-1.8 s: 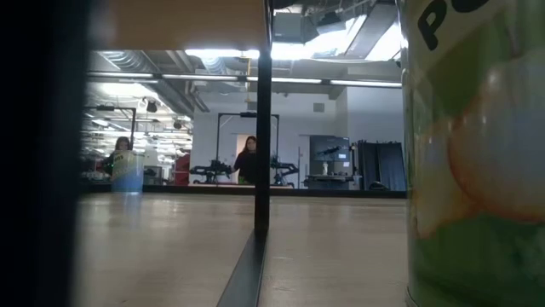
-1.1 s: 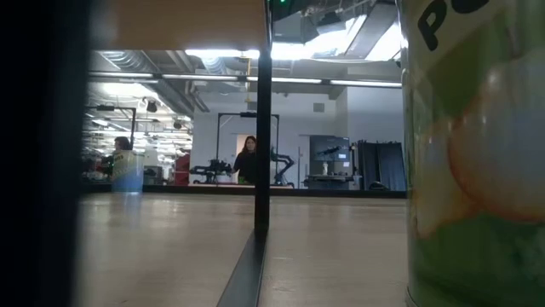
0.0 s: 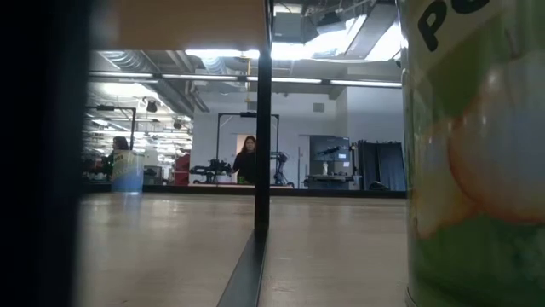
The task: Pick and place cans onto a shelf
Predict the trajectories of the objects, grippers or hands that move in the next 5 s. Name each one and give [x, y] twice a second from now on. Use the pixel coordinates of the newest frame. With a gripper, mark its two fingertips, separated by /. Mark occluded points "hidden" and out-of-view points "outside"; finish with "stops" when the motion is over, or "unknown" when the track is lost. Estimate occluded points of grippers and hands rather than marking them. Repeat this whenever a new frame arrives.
gripper: outside outside outside outside outside outside outside [132, 84]/[138, 84] [126, 118]/[130, 118] [125, 125]/[129, 125] [117, 116]/[121, 116]

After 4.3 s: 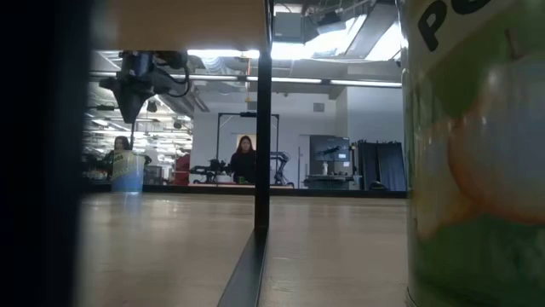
gripper: [129, 128]/[132, 128] [120, 119]/[124, 119] [112, 111]/[116, 111] [108, 102]/[112, 102] [105, 93]/[111, 92] [110, 100]/[115, 99] [117, 110]/[122, 109] [114, 113]/[119, 112] [115, 111]/[120, 110] [110, 111]/[115, 111] [117, 114]/[123, 113]

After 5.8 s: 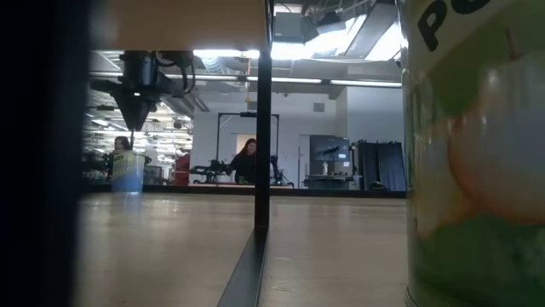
gripper: [131, 131]/[138, 131] [134, 125]/[141, 125] [136, 119]/[142, 119] [137, 114]/[143, 113] [136, 110]/[141, 110] [130, 111]/[133, 111] [123, 118]/[127, 118] [124, 132]/[128, 132] [127, 145]/[130, 145] [126, 148]/[129, 148] [127, 149]/[130, 149]

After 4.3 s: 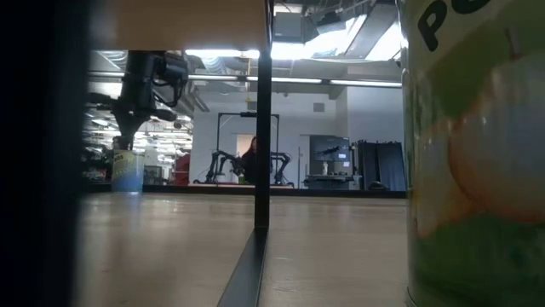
gripper: [125, 148]/[129, 148] [126, 149]/[130, 149] [127, 150]/[131, 150] [128, 151]/[131, 151] [128, 151]/[131, 151] [126, 151]/[130, 151] [126, 151]/[130, 151] [128, 151]/[131, 151] [130, 146]/[134, 146] [134, 130]/[139, 130] [125, 122]/[129, 122]

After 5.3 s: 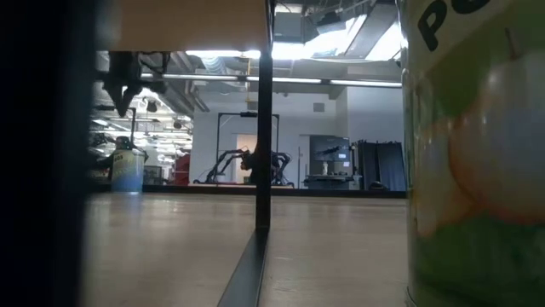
gripper: [120, 117]/[123, 117] [125, 129]/[128, 129] [129, 141]/[133, 141] [133, 150]/[136, 150] [134, 151]/[137, 151] [137, 151]/[141, 151] [143, 144]/[146, 144] [139, 140]/[142, 140] [134, 146]/[136, 146] [129, 149]/[132, 149] [128, 150]/[131, 150]

